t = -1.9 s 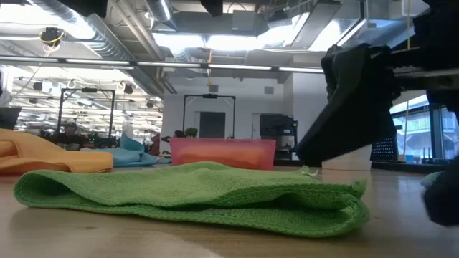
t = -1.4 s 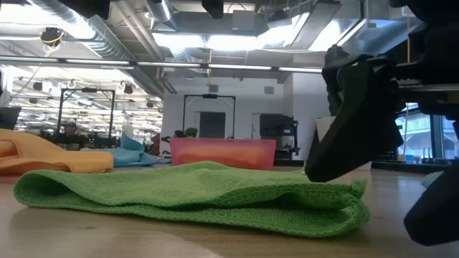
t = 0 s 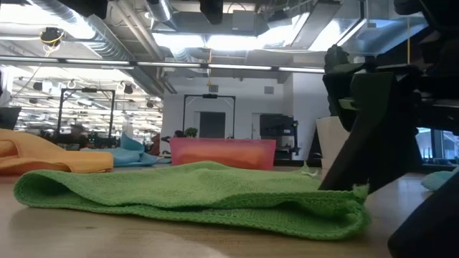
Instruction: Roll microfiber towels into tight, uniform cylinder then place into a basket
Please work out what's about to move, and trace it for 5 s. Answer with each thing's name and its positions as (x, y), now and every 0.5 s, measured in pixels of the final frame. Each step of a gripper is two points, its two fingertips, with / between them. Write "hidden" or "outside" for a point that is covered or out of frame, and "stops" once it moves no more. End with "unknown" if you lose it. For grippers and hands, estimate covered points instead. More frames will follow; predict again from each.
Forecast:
green microfiber towel: (198, 196) (204, 203) (204, 189) (205, 181) (207, 182) (207, 182) (211, 185) (219, 192) (232, 200) (239, 145) (245, 163)
robot's left gripper: outside outside (167, 58)/(128, 44) (131, 81)/(91, 78) (87, 135)/(21, 155) (102, 182)/(39, 232) (96, 213)/(55, 244) (80, 216)/(79, 217) (14, 200)/(14, 200) outside (104, 91)/(104, 91)
robot's right gripper: outside/(321, 230) outside/(344, 249) (326, 170)/(325, 169) (325, 169)/(323, 169) (331, 177)/(330, 176) (331, 175)/(330, 174) (334, 178)/(333, 178) (351, 193)/(349, 192) outside outside/(454, 47) (380, 116)/(378, 116)

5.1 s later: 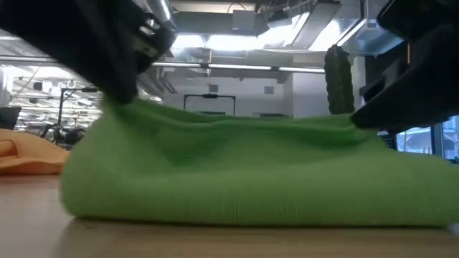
green microfiber towel: (247, 171) (253, 174) (260, 176) (266, 173) (272, 168) (279, 169) (283, 172) stops
robot's left gripper: (133, 101)/(133, 101) (192, 125)/(192, 125) (216, 127)/(216, 127) (220, 141)/(220, 141) (218, 132)/(218, 132) (236, 132)/(236, 132) (232, 153)/(233, 155) (237, 103)/(241, 105) (228, 117)/(229, 118) (219, 122)/(222, 122) (211, 160)/(215, 163)
robot's right gripper: (357, 123)/(356, 124) (323, 146)/(323, 146) (319, 152)/(319, 152) (330, 164)/(330, 163) (334, 148)/(334, 148) (338, 151)/(339, 151) (343, 162)/(345, 160) (356, 112)/(361, 113) (339, 143)/(342, 141) (257, 126)/(257, 126) (235, 167)/(235, 167)

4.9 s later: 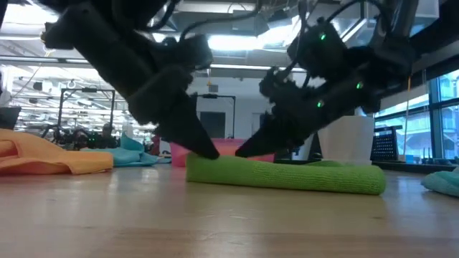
robot's left gripper: (212, 154)/(216, 157) (200, 165)/(201, 169) (210, 132)/(215, 136) (210, 136)/(214, 139) (197, 170)/(201, 176) (191, 176)/(193, 181) (197, 130)/(200, 131) (198, 125)/(191, 127) (182, 134)/(166, 148) (189, 161)/(171, 177) (190, 174)/(173, 193)
robot's right gripper: (236, 155)/(236, 155) (234, 171)/(234, 171) (225, 146)/(226, 146) (223, 135)/(224, 135) (215, 152)/(216, 153) (224, 159)/(224, 159) (228, 78)/(228, 79) (320, 65)/(310, 70) (381, 142)/(341, 132) (383, 187)/(351, 166) (392, 191)/(357, 170)

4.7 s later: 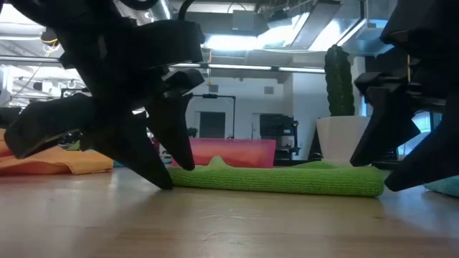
green microfiber towel: (275, 178) (276, 178) (278, 178) (280, 178) (267, 174) (246, 169) (244, 162) (246, 143) (233, 153) (213, 170) (214, 180)
robot's left gripper: (189, 174)/(171, 192) (191, 174)/(175, 192) (185, 187)/(177, 196) (177, 192)/(177, 193) (161, 195)/(161, 195) (114, 138)/(114, 138) (95, 188)/(95, 188) (127, 126)/(127, 126) (98, 128)/(98, 128) (100, 173)/(100, 173) (121, 185)/(116, 183)
robot's right gripper: (389, 188)/(355, 167) (393, 193)/(358, 171) (383, 218)/(352, 188) (374, 211)/(356, 192) (370, 201)/(369, 199) (442, 174)/(441, 174) (420, 172)/(420, 173) (404, 159)/(403, 160) (398, 163)/(398, 163) (365, 186)/(364, 186) (340, 193)/(340, 193)

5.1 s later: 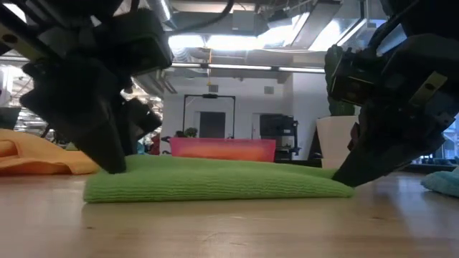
green microfiber towel: (215, 179) (216, 178) (217, 176) (222, 177) (228, 177) (239, 176) (246, 173) (235, 175) (230, 173) (235, 174) (230, 174)
robot's left gripper: (132, 177)/(120, 173) (153, 120)/(135, 121) (123, 150)/(90, 166) (133, 158)/(102, 178) (149, 171)/(127, 193) (156, 184)/(155, 185) (149, 191)/(149, 192) (140, 180)/(140, 180) (151, 159)/(151, 159) stops
robot's right gripper: (341, 195)/(341, 195) (343, 197)/(343, 197) (345, 199)/(344, 199) (345, 199)/(345, 200) (347, 201)/(347, 201) (347, 198)/(346, 199) (373, 120)/(340, 127) (366, 192)/(330, 154) (351, 208)/(321, 166) (372, 205)/(343, 174) (382, 189)/(348, 162)

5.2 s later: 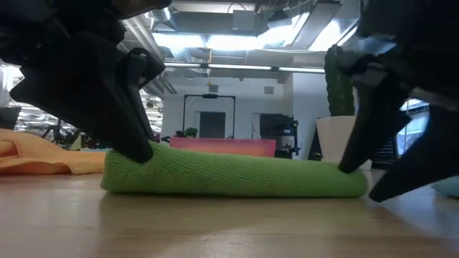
green microfiber towel: (227, 174) (207, 173) (186, 173) (185, 176) (217, 178) (179, 173) (162, 156) (156, 163) (144, 179) (152, 180) (165, 176)
robot's left gripper: (150, 158)/(150, 158) (142, 161)/(142, 161) (141, 158)/(141, 158) (127, 166)/(127, 166) (72, 107)/(72, 107) outside outside (21, 164)/(21, 164) outside (29, 168)/(29, 168) (75, 177)/(75, 177)
robot's right gripper: (375, 201)/(346, 174) (338, 196)/(318, 173) (313, 187)/(301, 170) (324, 195)/(322, 193) (435, 182)/(434, 181) (352, 169)/(350, 170) (323, 122)/(322, 123) (317, 144)/(315, 148) (307, 136)/(296, 149) (323, 66)/(283, 84) (315, 124)/(282, 121)

